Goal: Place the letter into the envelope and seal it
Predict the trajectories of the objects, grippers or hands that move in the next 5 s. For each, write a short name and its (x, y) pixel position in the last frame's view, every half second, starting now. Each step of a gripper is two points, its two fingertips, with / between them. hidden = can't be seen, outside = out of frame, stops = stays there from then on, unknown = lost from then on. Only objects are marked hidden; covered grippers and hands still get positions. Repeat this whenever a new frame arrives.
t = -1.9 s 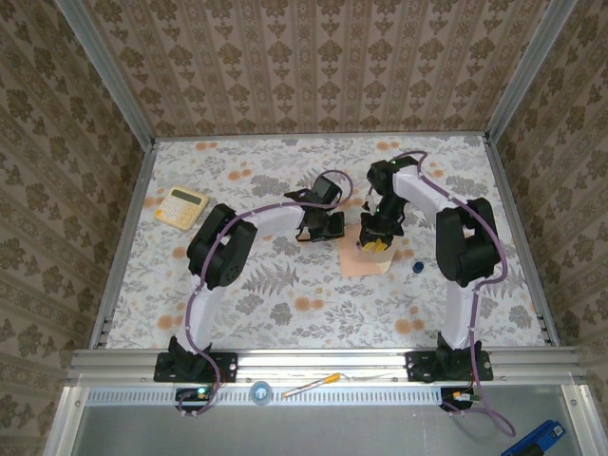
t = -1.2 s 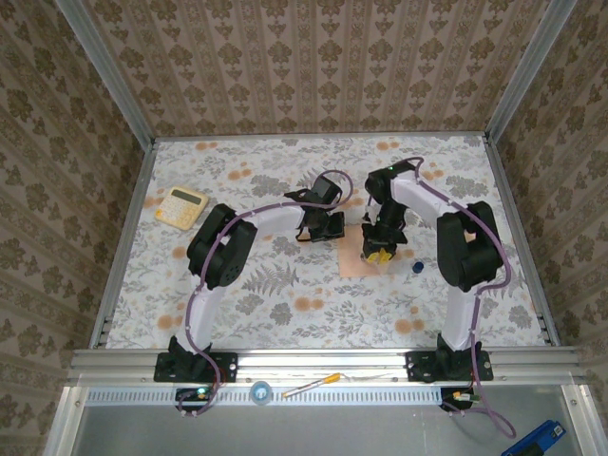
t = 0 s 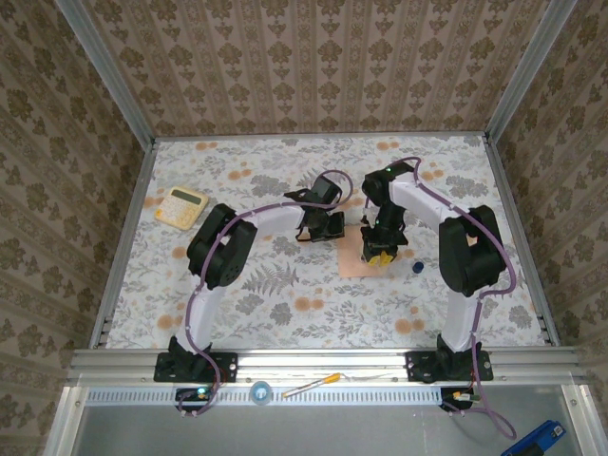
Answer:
glue stick: (375, 257) (372, 247) (370, 241) (373, 247) (373, 255) (373, 250) (372, 243) (372, 236) (374, 232) (376, 228) (366, 220)
robot's left gripper: (340, 236)/(340, 236) (340, 236)/(340, 236) (339, 236)/(340, 236) (339, 236)/(340, 236) (339, 236)/(340, 236) (339, 236)/(340, 236) (340, 236)/(340, 236) (338, 235)/(338, 235) (332, 234)/(337, 234) (327, 221)/(341, 220) (304, 210)/(326, 206)
robot's right gripper: (373, 265)/(379, 265) (372, 264)/(378, 263) (366, 247)/(372, 247) (371, 252)/(377, 252) (370, 265)/(376, 264) (371, 268)/(377, 267) (368, 255)/(374, 255) (367, 243)/(373, 243) (368, 231)/(374, 231) (366, 232)/(372, 233) (363, 225)/(369, 227)

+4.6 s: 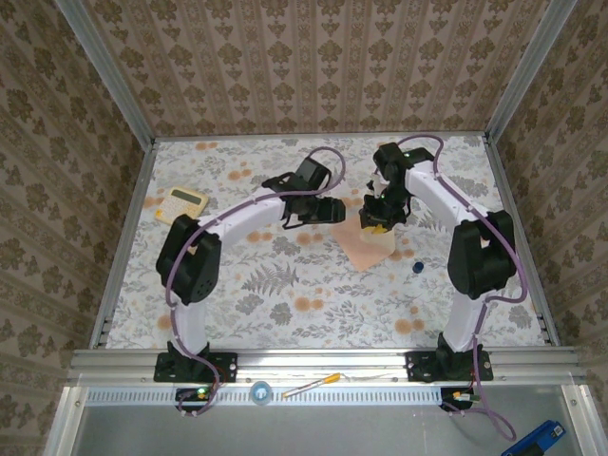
glue stick: (376, 227) (363, 218) (350, 209) (336, 200) (330, 200) (326, 200) (324, 198) (327, 205) (333, 218) (339, 231) (342, 236)
robot's left gripper: (323, 218)/(340, 217) (304, 208)/(325, 204) (307, 215)/(327, 206) (319, 204)/(334, 193) (326, 200)/(336, 192) (329, 197)/(333, 193) (329, 198)/(333, 194) (322, 197)/(326, 193) (328, 227)/(334, 224) (340, 236)/(345, 233) (341, 239)/(346, 235)
robot's right gripper: (366, 230)/(371, 231) (363, 224)/(369, 225) (356, 220)/(361, 222) (335, 216)/(339, 217) (324, 213)/(329, 214) (322, 212)/(326, 213) (324, 213)/(330, 213) (352, 207)/(362, 210) (396, 210)/(402, 213) (404, 222)/(405, 222) (401, 218)/(402, 218)

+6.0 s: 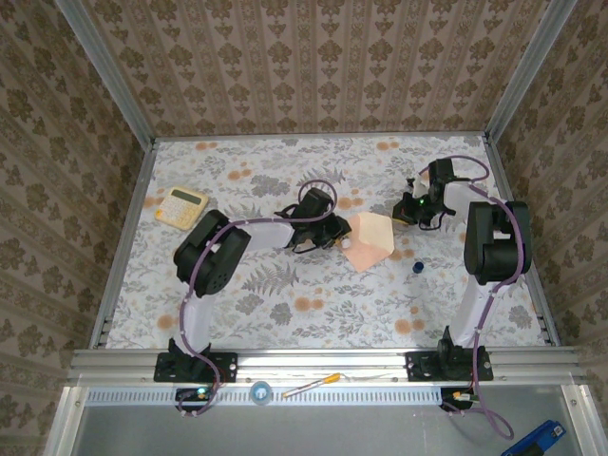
robot's right gripper: (392, 217)/(393, 217) (388, 222)/(388, 222) (378, 224)/(379, 225) (362, 237)/(362, 238) (356, 247)/(357, 247) (357, 250)/(357, 250) (363, 239)/(363, 239) (361, 233)/(361, 234) (353, 238)/(353, 239) (355, 242)/(355, 242) (356, 246)/(356, 246)

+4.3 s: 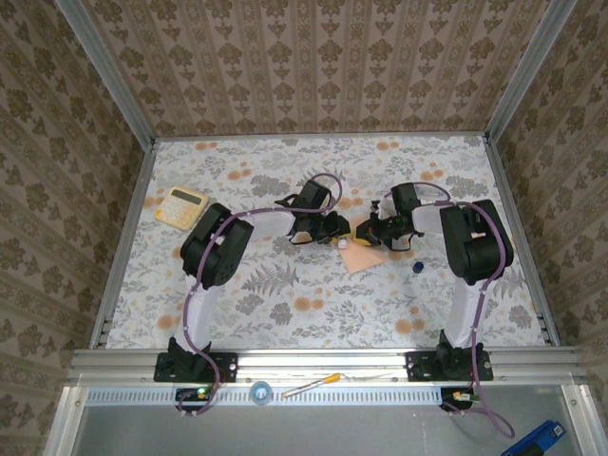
glue stick: (341, 239) (339, 235) (337, 231) (336, 224) (335, 212) (336, 201) (338, 190) (341, 182) (345, 178) (346, 174) (345, 171)
robot's left gripper: (342, 236)/(347, 234) (342, 236)/(348, 234) (342, 236)/(347, 234) (336, 228)/(342, 227) (337, 205)/(342, 205) (337, 212)/(341, 213) (342, 203)/(346, 204) (349, 179)/(351, 178) (355, 177)/(357, 176) stops
robot's right gripper: (353, 238)/(353, 239) (355, 246)/(356, 246) (357, 249)/(358, 249) (368, 233)/(369, 233) (374, 231)/(374, 231) (375, 228)/(375, 229) (363, 213)/(377, 225) (361, 201)/(369, 206) (349, 197)/(354, 200) (344, 196)/(346, 197) (343, 193)/(345, 194)

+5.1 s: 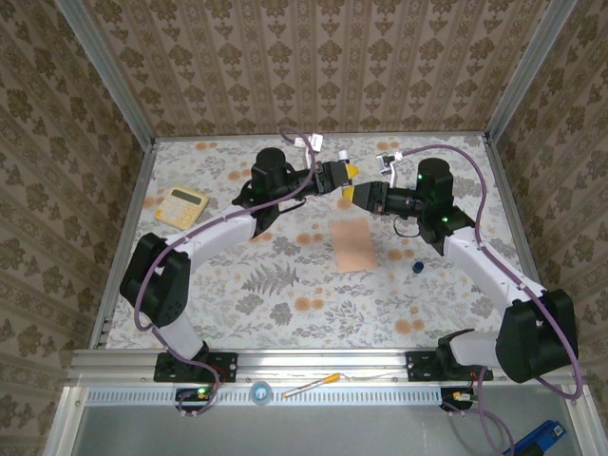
robot's right gripper: (343, 193)/(345, 194) (342, 194)/(346, 194) (340, 194)/(346, 194) (365, 180)/(375, 182) (358, 191)/(359, 195) (347, 187)/(347, 189) (346, 185)/(345, 186) stops

